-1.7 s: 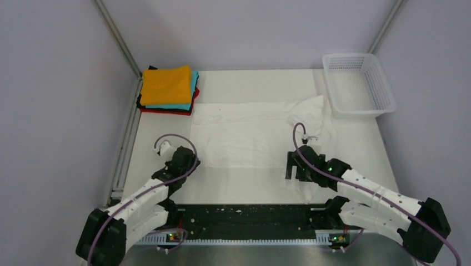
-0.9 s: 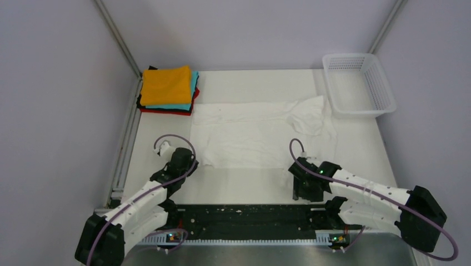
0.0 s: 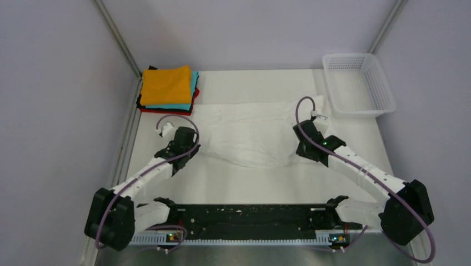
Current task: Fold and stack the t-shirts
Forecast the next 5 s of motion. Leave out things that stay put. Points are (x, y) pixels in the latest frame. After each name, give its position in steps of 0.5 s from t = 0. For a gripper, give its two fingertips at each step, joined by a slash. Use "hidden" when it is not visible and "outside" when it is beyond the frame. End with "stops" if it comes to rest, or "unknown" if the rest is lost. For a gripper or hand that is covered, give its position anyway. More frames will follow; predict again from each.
white t-shirt: (262, 133) (261, 127) (261, 126) (260, 125) (253, 128) (253, 131) (254, 131) (253, 130) stops
robot's left gripper: (194, 146)/(194, 146) (193, 133)/(193, 133) (187, 131)/(197, 121) (207, 119)/(221, 109) (217, 121)/(230, 112) (242, 162)/(255, 152) (251, 164)/(265, 154) (234, 166)/(253, 162) (219, 191)/(235, 191) (234, 190)/(235, 190) (232, 186)/(232, 186)
robot's right gripper: (303, 150)/(303, 150) (307, 122)/(307, 122) (300, 108)/(311, 109) (291, 131)/(310, 136) (283, 120)/(300, 127) (261, 88)/(275, 93) (247, 82)/(259, 85) (265, 95)/(283, 97) (267, 171)/(286, 170) (272, 188)/(286, 187) (278, 182)/(278, 182)

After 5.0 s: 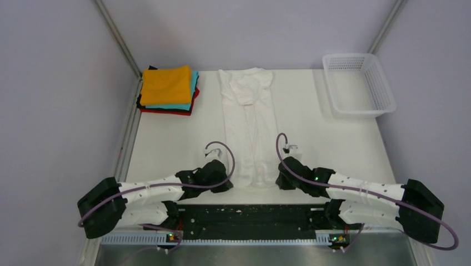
white t-shirt: (250, 129) (249, 113) (249, 108) (249, 106) (249, 106) (249, 106) (249, 106) (252, 124) (254, 144) (253, 140) (254, 129)
robot's left gripper: (232, 185)/(232, 185) (232, 146)/(232, 146) (228, 122)/(228, 122) (220, 116)/(232, 111) (211, 131)/(228, 123) (224, 146)/(233, 141) (231, 141)/(231, 141) (232, 153)/(232, 153) (229, 188)/(229, 188) (230, 162)/(230, 162) (226, 120)/(226, 120)
robot's right gripper: (277, 181)/(278, 181) (273, 144)/(274, 144) (269, 116)/(270, 116) (263, 106)/(269, 106) (259, 120)/(276, 122) (268, 135)/(279, 138) (274, 136)/(276, 137) (275, 151)/(275, 151) (277, 188)/(277, 188) (275, 163)/(276, 163) (277, 119)/(278, 119)

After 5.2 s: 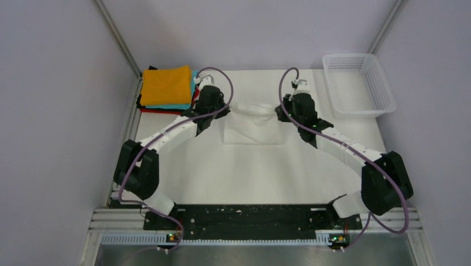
white t-shirt: (254, 123) (253, 121) (253, 120) (254, 121) (256, 122) (230, 109) (203, 88) (185, 74) (176, 76) (169, 81) (166, 83)
robot's left gripper: (227, 107)/(227, 107) (222, 106)/(234, 101) (216, 112)/(233, 108) (226, 116)/(238, 114) (237, 116)/(237, 116) (212, 94)/(212, 94) (193, 75)/(193, 75) (181, 57)/(181, 57) (167, 53)/(167, 53) (153, 67)/(154, 67) (142, 72)/(162, 69)
robot's right gripper: (277, 108)/(278, 108) (271, 104)/(280, 106) (278, 105)/(297, 109) (292, 122)/(311, 125) (298, 127)/(317, 131) (301, 127)/(321, 133) (305, 128)/(326, 135) (308, 129)/(329, 136) (310, 128)/(331, 137) (314, 128)/(334, 137) (313, 132)/(334, 141)

